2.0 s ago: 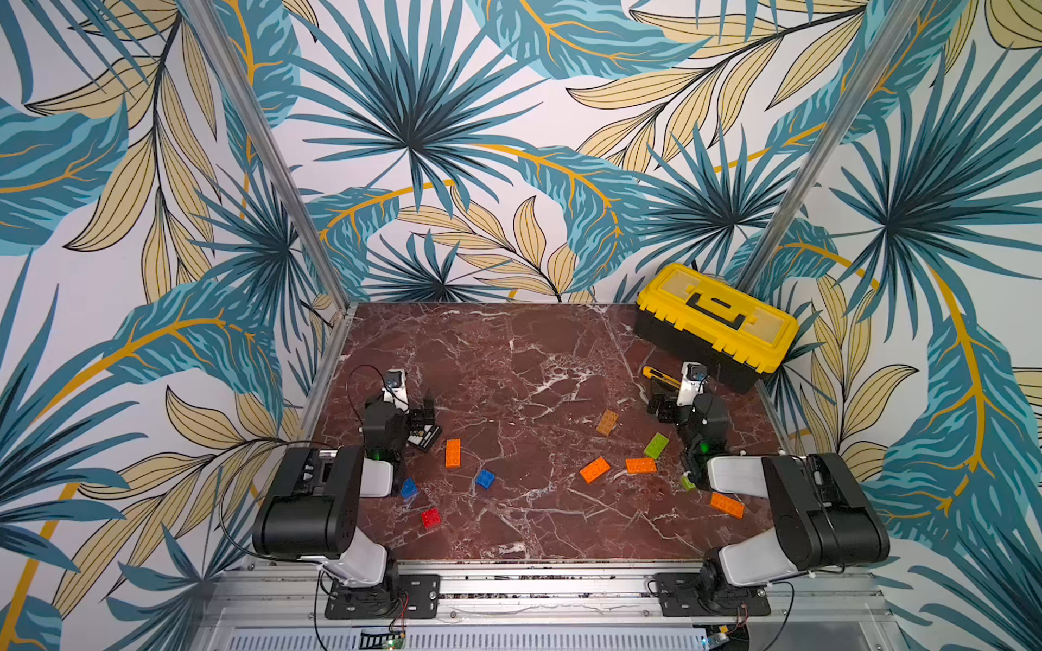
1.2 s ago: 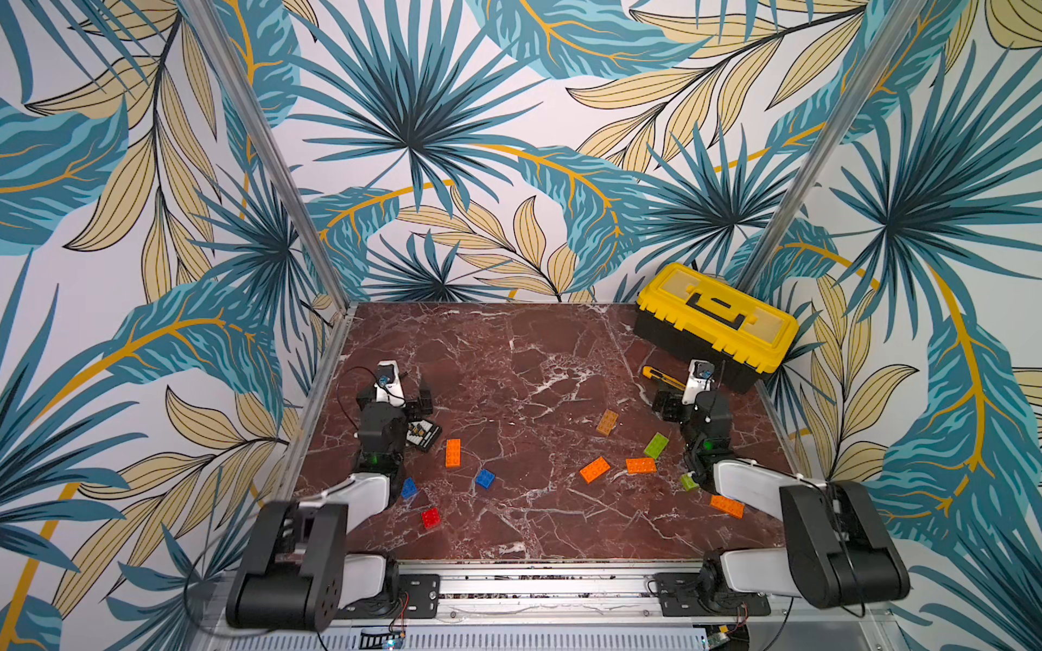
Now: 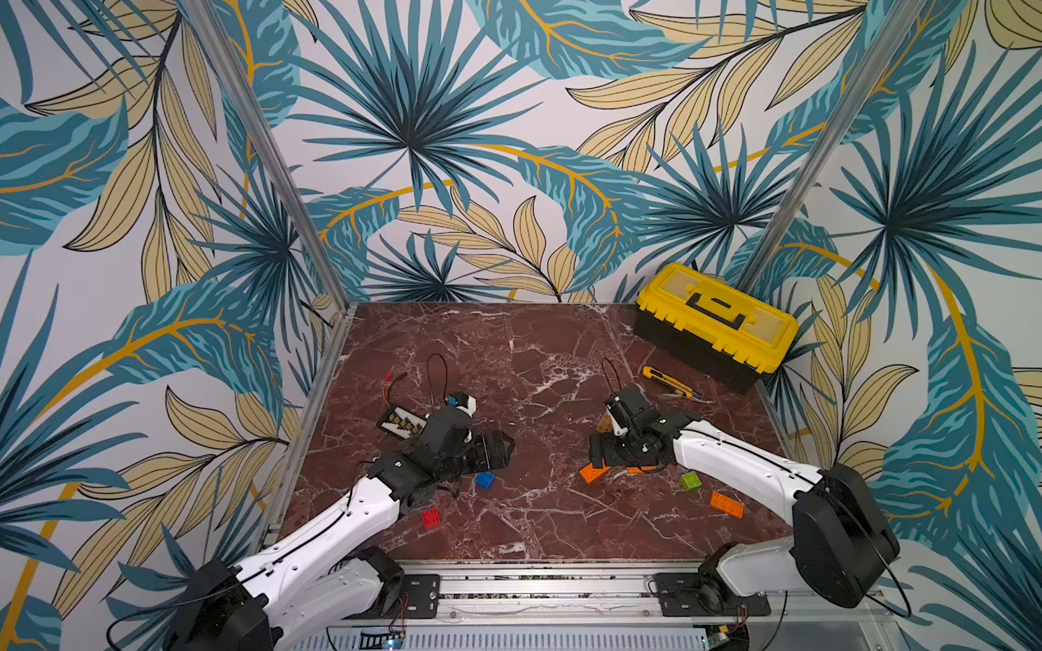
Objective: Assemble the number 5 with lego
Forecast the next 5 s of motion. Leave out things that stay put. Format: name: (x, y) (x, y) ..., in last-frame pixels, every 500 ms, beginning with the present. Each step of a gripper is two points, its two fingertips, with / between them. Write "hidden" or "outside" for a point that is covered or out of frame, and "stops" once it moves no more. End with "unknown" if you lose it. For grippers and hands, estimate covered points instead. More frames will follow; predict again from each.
orange lego brick: (594, 470) (594, 470) hidden hidden hidden hidden hidden (554, 465) stops
left gripper: (506, 436)/(510, 461) (498, 443)/(497, 470) (495, 444)/(494, 472) (495, 444)/(493, 472) (483, 443)/(486, 471) (466, 444)/(474, 472) (462, 446)/(471, 472) (461, 446)/(469, 472) (440, 455)/(452, 479) (428, 462)/(441, 485) (417, 469)/(430, 492)
right gripper: (594, 464)/(594, 438) (589, 475)/(585, 449) (584, 479)/(576, 455) (588, 479)/(579, 460) (563, 471)/(559, 451) (541, 467)/(539, 449) (544, 474)/(542, 456) (544, 470)/(541, 448) (512, 467)/(507, 440) (499, 478)/(487, 455) (485, 490)/(467, 469)

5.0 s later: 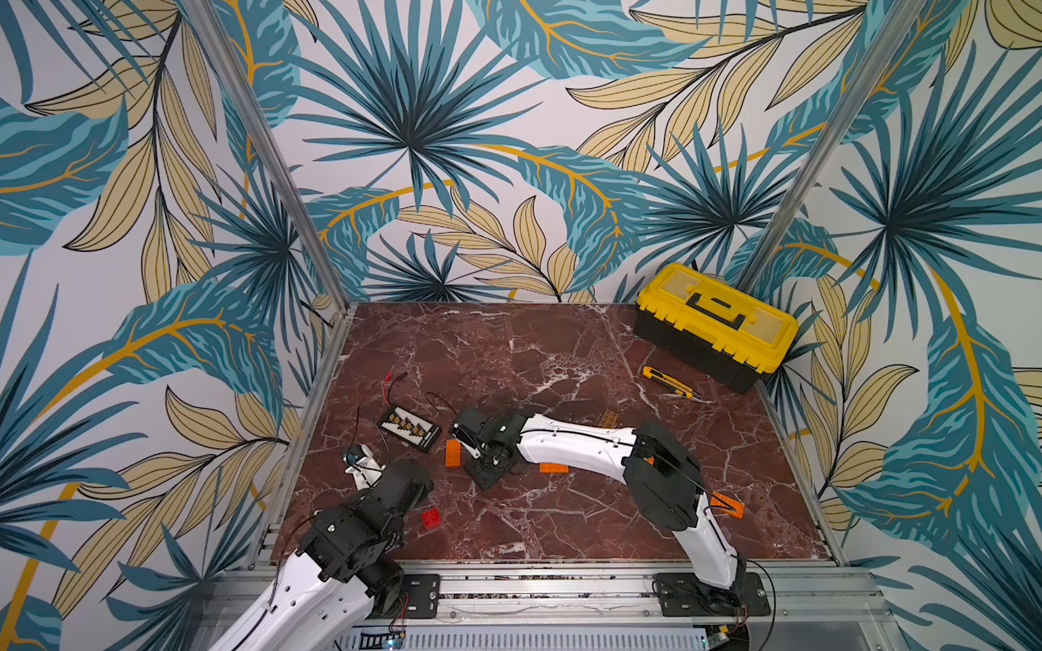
left gripper: (417, 469)/(430, 492) (414, 472)/(427, 495) (414, 472)/(427, 495) (440, 461)/(449, 483) (494, 450)/(499, 476) (516, 446)/(519, 474) (515, 446)/(518, 474) stops
right gripper: (485, 490)/(467, 469) (485, 492)/(471, 472) (484, 490)/(471, 472) (515, 477)/(503, 461) (545, 470)/(539, 452) (554, 467)/(552, 449) stops

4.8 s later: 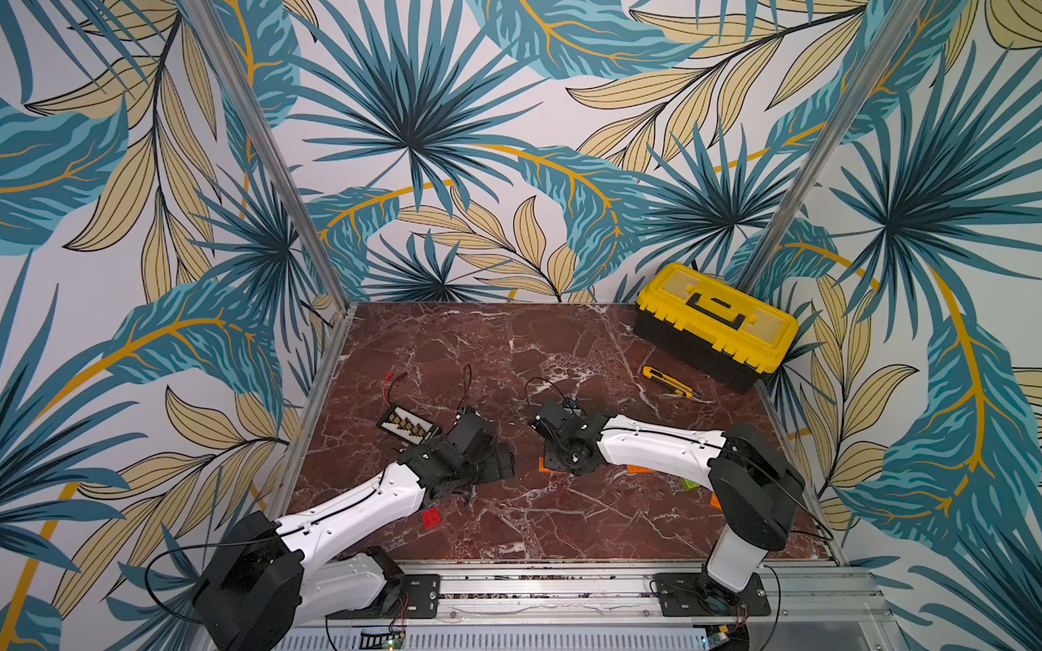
left gripper: (508, 448)/(513, 475) (506, 446)/(511, 474) (505, 445)/(510, 474) (504, 444)/(509, 473) (503, 443)/(508, 472) (503, 443)/(508, 472) (502, 444)/(506, 472) (493, 438)/(498, 464) (460, 447)/(482, 457) (440, 457)/(471, 455) (462, 457)/(485, 459)
right gripper: (554, 472)/(552, 454) (554, 474)/(552, 456) (551, 468)/(550, 451) (551, 466)/(550, 450) (553, 466)/(551, 450) (549, 464)/(547, 448) (554, 454)/(553, 432) (574, 452)/(575, 427) (567, 454)/(567, 430) (551, 453)/(549, 430) (564, 450)/(565, 427)

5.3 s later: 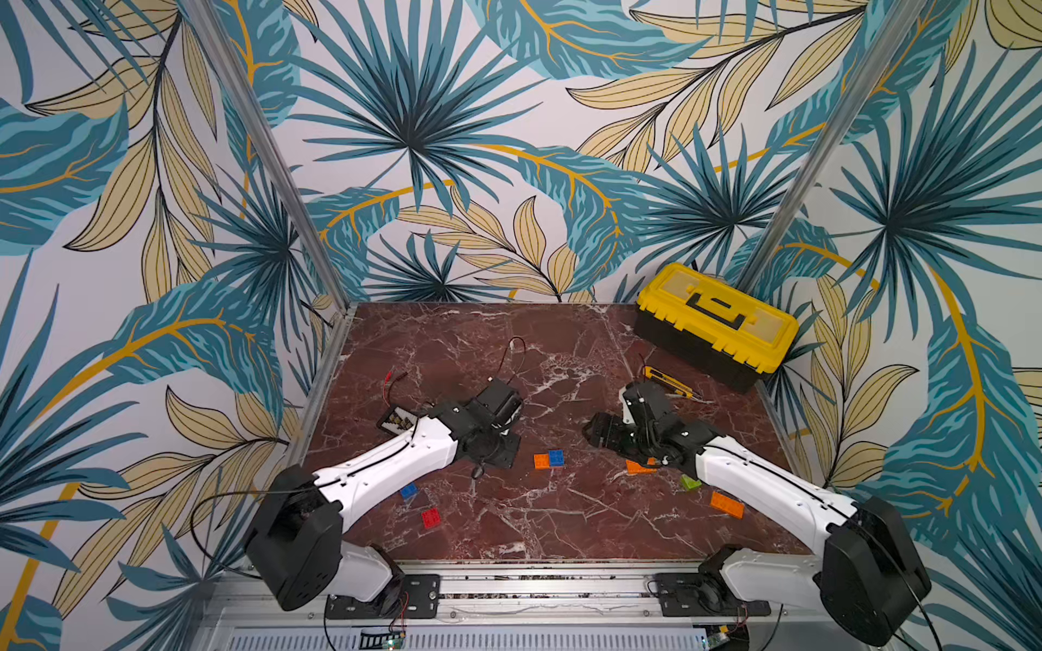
orange lego brick: hidden (549, 473) (552, 492) hidden (544, 495) stops
left gripper: (490, 462)/(510, 467) (532, 497)/(546, 479) (545, 503)/(546, 484) (541, 501)/(543, 480) (514, 488)/(522, 464) (425, 477)/(448, 461) (396, 501)/(423, 483) (396, 498)/(418, 483) (398, 496)/(419, 483) (400, 494)/(420, 482) (417, 478)/(438, 469)
right gripper: (588, 443)/(593, 420) (600, 441)/(610, 419) (602, 443)/(612, 422) (602, 442)/(611, 421) (586, 444)/(591, 421) (536, 454)/(527, 430) (505, 477)/(493, 454) (502, 480)/(490, 457) (506, 479)/(495, 456) (511, 479)/(500, 455) (550, 464)/(547, 436)

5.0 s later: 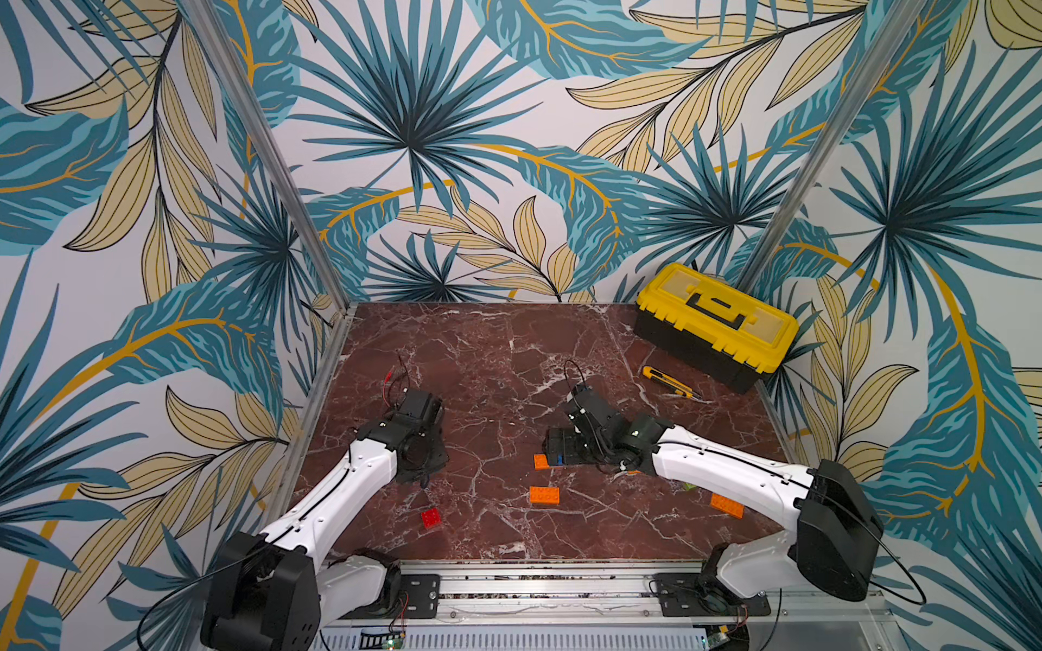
left gripper: (417, 478)/(438, 469) (485, 492)/(502, 482) (526, 496)/(534, 480) (531, 501)/(534, 485) (535, 501)/(538, 485) stops
right gripper: (550, 464)/(547, 436) (586, 472)/(588, 446) (576, 472)/(581, 448) (573, 472)/(580, 448) (573, 472)/(580, 448) (573, 473)/(580, 449) (573, 474)/(581, 450) (573, 475)/(581, 453) (573, 478)/(580, 457) stops

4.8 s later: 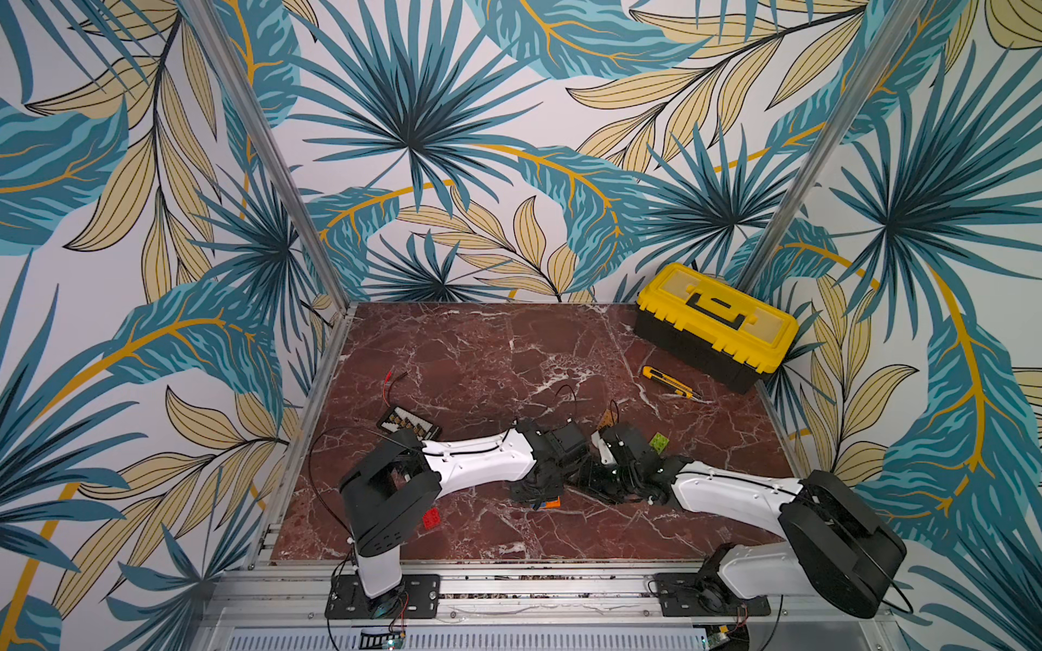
right gripper: (567, 482)/(573, 461) (567, 482)/(573, 461) (573, 480)/(583, 461) (575, 480)/(584, 461) (575, 480)/(584, 461) (575, 480)/(584, 461) (575, 480)/(584, 461) (577, 480)/(587, 461) (584, 480)/(593, 459) (593, 479)/(600, 456) (606, 469)/(612, 445)

